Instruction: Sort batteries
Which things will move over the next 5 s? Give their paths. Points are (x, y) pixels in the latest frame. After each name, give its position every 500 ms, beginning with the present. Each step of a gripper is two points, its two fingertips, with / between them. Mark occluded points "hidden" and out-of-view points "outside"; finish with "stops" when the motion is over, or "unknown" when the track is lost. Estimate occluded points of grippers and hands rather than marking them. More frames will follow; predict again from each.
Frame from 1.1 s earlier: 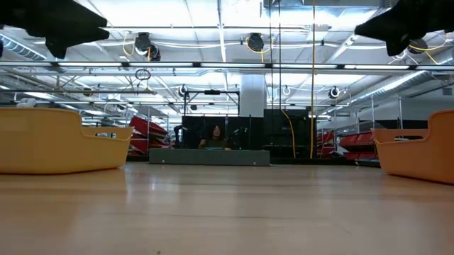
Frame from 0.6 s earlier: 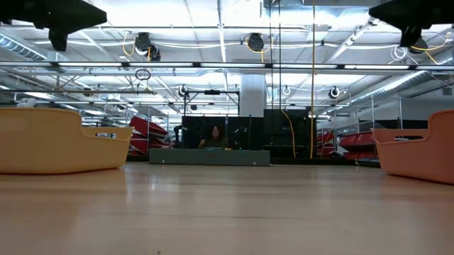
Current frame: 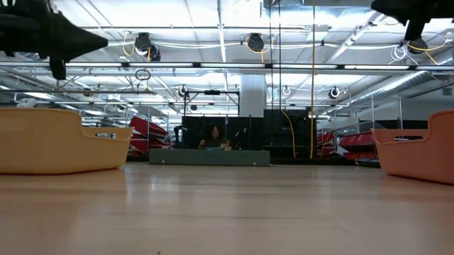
robot's left gripper: (107, 41)/(107, 41) (105, 43)/(105, 43) (104, 38)/(104, 38) (105, 28)/(105, 28) (114, 48)/(114, 48) (116, 61)/(116, 60) (117, 69)/(117, 68) stops
robot's right gripper: (371, 5)/(371, 5) outside (371, 7)/(371, 7) (374, 3)/(374, 3) (360, 29)/(360, 29) (347, 67)/(347, 67) (347, 77)/(347, 77) stops

